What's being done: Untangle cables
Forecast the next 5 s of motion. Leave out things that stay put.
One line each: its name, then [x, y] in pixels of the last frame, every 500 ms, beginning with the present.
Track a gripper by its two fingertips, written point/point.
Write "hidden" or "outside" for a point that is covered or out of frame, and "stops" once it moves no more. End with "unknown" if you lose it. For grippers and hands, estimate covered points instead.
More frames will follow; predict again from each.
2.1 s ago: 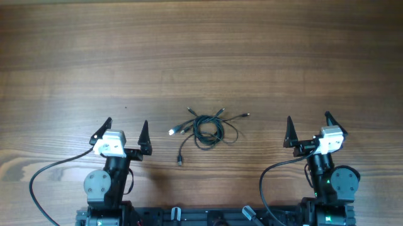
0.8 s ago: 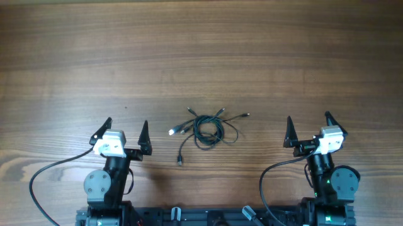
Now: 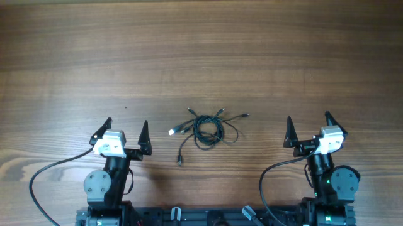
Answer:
tangled black cable bundle: [207, 131] [207, 131] [207, 131] [207, 131] [207, 131] [207, 131] [207, 131] [208, 131] [214, 125] [224, 102] [217, 98]
robot's left gripper: [111, 118]/[145, 121] [111, 118]/[145, 121] [113, 122]/[145, 123] [128, 102]/[159, 107] [176, 110]/[202, 120] [184, 108]/[210, 122] [182, 115]/[207, 129] [193, 120]/[208, 130] [201, 124]/[202, 124] [209, 91]/[209, 91] [205, 91]/[205, 91]

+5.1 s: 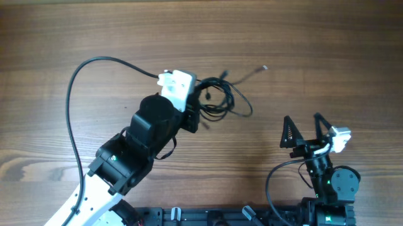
tangled black cable bundle: [217, 97] [214, 91] [244, 94] [246, 97] [248, 100] [244, 101] [240, 102] [235, 102] [222, 96] [210, 83] [236, 98]
robot's left gripper: [199, 89]/[199, 89] [187, 88]/[187, 88] [224, 88]/[224, 88] [234, 93]/[234, 93] [229, 92]/[229, 92] [187, 74]/[187, 74] [194, 72]/[194, 72] [215, 81]/[215, 81] [213, 83]/[213, 83] [189, 69]/[189, 69] [215, 82]/[215, 82]
robot's right gripper: [287, 116]/[314, 114] [268, 115]/[283, 105] [262, 130]/[269, 109] [264, 124]/[268, 113] [270, 118]/[270, 118] [270, 123]/[270, 123] [270, 112]/[270, 112] [278, 111]/[278, 111] [285, 117]/[285, 117] [272, 109]/[266, 105] [275, 79]/[276, 77]

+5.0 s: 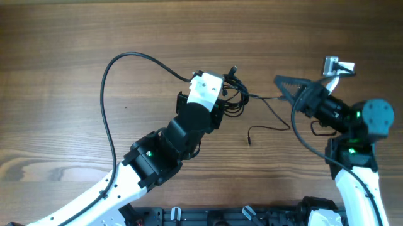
tangled black cable bundle: [236, 98] [254, 92] [257, 92] [260, 92] [262, 94] [266, 97] [266, 101] [266, 100] [258, 97] [249, 94] [239, 90]
robot's left gripper: [215, 82]/[215, 82] [240, 75]/[240, 75] [240, 71]/[240, 71] [246, 73]/[246, 73] [252, 76]/[252, 76] [263, 84]/[263, 84] [271, 91]/[271, 91] [272, 89]/[272, 90] [271, 86]/[271, 87] [228, 70]/[228, 70] [222, 71]/[222, 71]
robot's right gripper: [275, 79]/[276, 77] [274, 94]/[298, 75] [276, 105]/[287, 92] [271, 116]/[279, 99] [269, 120]/[279, 99] [271, 108]/[279, 94] [269, 113]/[278, 96] [270, 111]/[278, 95] [269, 107]/[270, 105] [270, 105]/[270, 103] [288, 67]/[297, 61]

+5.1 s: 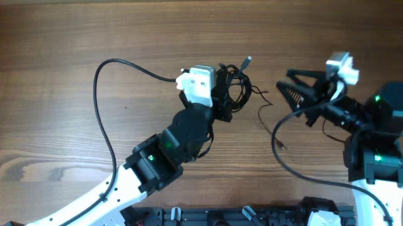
tangled black cable bundle: [237, 90] [250, 99] [261, 103] [261, 86] [250, 83] [242, 70] [254, 78] [248, 75] [251, 77] [257, 81] [263, 84]
robot's left gripper: [223, 71]/[224, 71] [255, 83]/[256, 83] [238, 71]/[271, 98] [252, 80]/[252, 81] [232, 71]/[232, 71] [216, 61]/[217, 61] [243, 76]/[243, 76] [235, 69]/[236, 69] [244, 75]/[244, 75] [243, 71]/[244, 71] [257, 83]/[257, 84]
robot's right gripper: [279, 81]/[288, 71] [268, 108]/[276, 90] [273, 94]/[274, 94] [275, 88]/[276, 87] [271, 96]/[272, 96] [270, 102]/[274, 91] [269, 112]/[271, 102] [268, 118]/[272, 94] stops

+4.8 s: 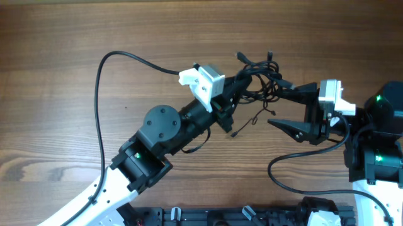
tangled black cable bundle: [260, 83] [267, 87] [271, 91] [265, 89] [246, 77] [240, 73] [255, 94] [257, 106] [259, 116] [261, 119] [266, 120]
robot's left gripper: [250, 77]/[250, 77] [262, 86]/[262, 86] [268, 94]/[268, 95] [258, 81]/[258, 81] [225, 65]/[226, 65] [222, 63]/[222, 63] [248, 87]/[248, 87] [255, 87]/[260, 95] [200, 64]/[227, 85] [250, 89]/[263, 106] [251, 108]/[255, 113]
robot's right gripper: [268, 119]/[272, 94] [269, 114]/[273, 92] [269, 113]/[273, 91] [270, 109]/[271, 108] [270, 107]/[270, 107] [273, 89]/[293, 69] [269, 110]/[281, 72] [273, 99]/[273, 97] [271, 110]/[272, 108] stops

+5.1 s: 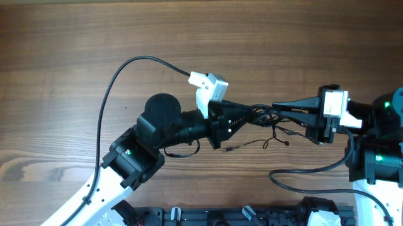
tangled black cable bundle: [267, 120] [263, 112] [256, 116] [255, 117] [256, 119] [258, 120] [258, 105] [249, 89] [250, 102] [251, 116] [249, 125]
robot's left gripper: [251, 110]/[254, 113] [243, 95]/[243, 95] [153, 51]/[153, 51] [208, 64]/[217, 68] [234, 91]/[240, 97] [241, 113]/[242, 114] [231, 86]/[231, 86] [190, 49]/[190, 49] [148, 72]/[149, 63] [182, 68]/[206, 68] [211, 86]/[228, 99]
robot's right gripper: [272, 108]/[272, 107] [271, 105]/[272, 103] [271, 107]/[271, 105] [271, 110]/[271, 108] [271, 110]/[271, 108] [271, 109]/[271, 108] [270, 108]/[270, 106] [269, 103]/[269, 101] [269, 103]/[269, 102] [268, 110]/[268, 109] [259, 118]/[259, 117]

